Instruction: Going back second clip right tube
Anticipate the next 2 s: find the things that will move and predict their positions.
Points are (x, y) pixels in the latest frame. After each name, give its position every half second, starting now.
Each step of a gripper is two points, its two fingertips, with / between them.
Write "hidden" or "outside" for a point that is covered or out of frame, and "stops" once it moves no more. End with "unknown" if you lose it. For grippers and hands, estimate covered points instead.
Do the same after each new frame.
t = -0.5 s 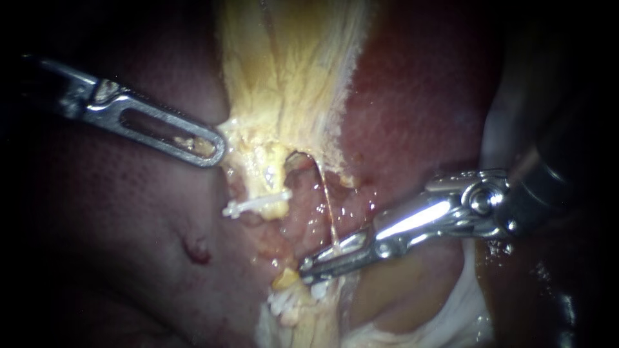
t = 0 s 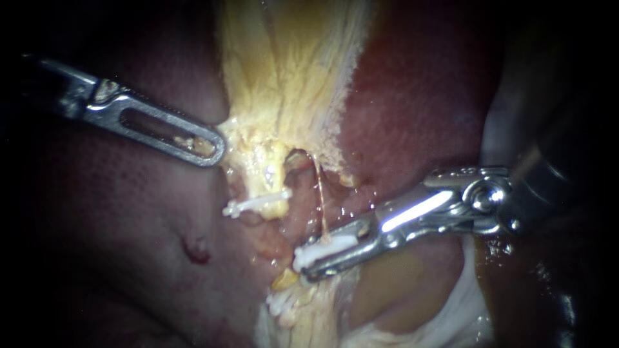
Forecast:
white surgical clip: (324, 250) (313, 239) (316, 238) (318, 238) (325, 236)
white surgical clip: (256, 204) (256, 204) (256, 204) (260, 207) (293, 211)
yellow gallbladder: (287, 91) (287, 91) (287, 91) (289, 92) (302, 90)
left gripper: (223, 153)/(220, 159) (223, 153)/(220, 159) (223, 153)/(220, 159) (228, 159)/(224, 165) (272, 169)/(267, 175)
right gripper: (305, 248)/(304, 277) (310, 212)/(305, 263) (332, 194)/(333, 248) (372, 164)/(377, 225) (380, 167)/(385, 228)

